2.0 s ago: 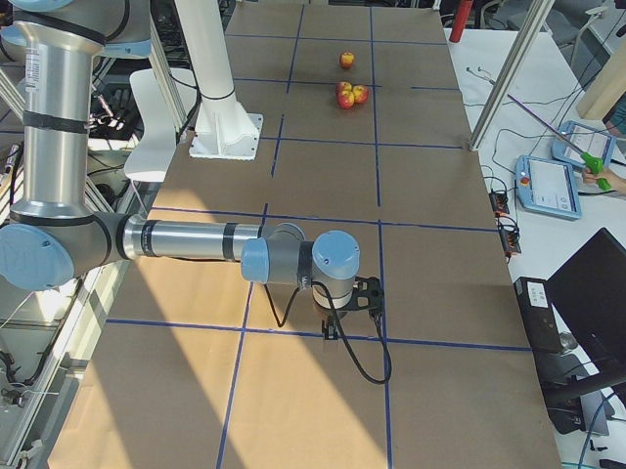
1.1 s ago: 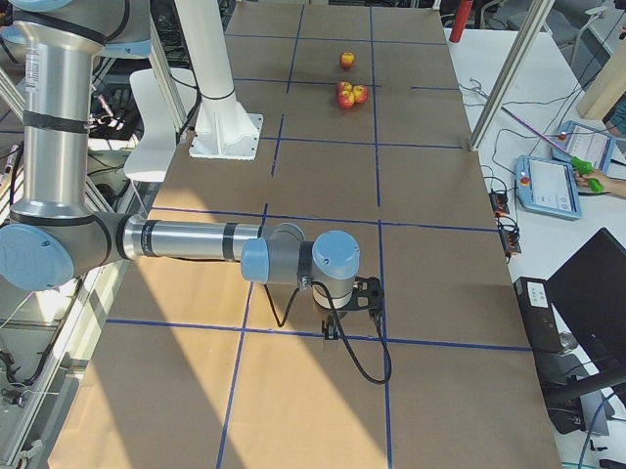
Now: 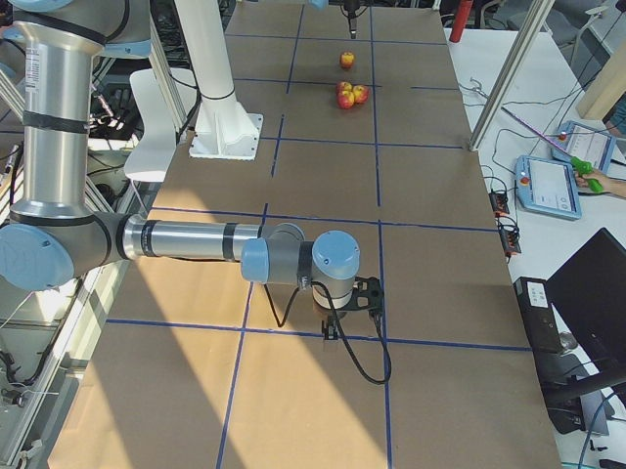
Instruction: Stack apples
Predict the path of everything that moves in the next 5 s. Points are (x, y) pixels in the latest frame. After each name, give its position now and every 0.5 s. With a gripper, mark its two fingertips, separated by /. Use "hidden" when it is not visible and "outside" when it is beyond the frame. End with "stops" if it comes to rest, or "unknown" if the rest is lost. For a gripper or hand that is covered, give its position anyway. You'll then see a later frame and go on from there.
red-yellow apple: (346, 61) (346, 61) (346, 61) (346, 61) (346, 61) (349, 64) (351, 66) (352, 71) (351, 77) stops
right gripper: (353, 39)/(353, 33) (351, 49)/(351, 43) (349, 59)/(349, 52) (349, 61)/(349, 55) (348, 64)/(348, 58) (351, 66)/(351, 61) (353, 69)/(353, 63) (354, 74)/(354, 68) (353, 80)/(353, 73) stops

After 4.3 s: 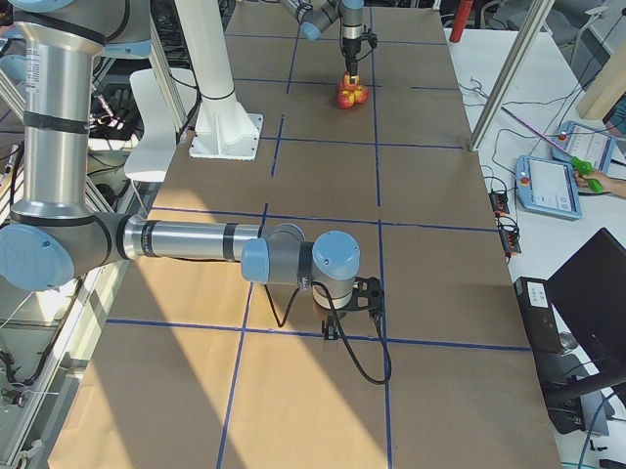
right gripper: (353, 84)/(352, 77) (353, 84)/(352, 77) (353, 85)/(352, 77) (353, 85)/(352, 77) (357, 75)/(356, 67) (361, 64)/(360, 56) (359, 42)/(359, 35) outside outside outside outside

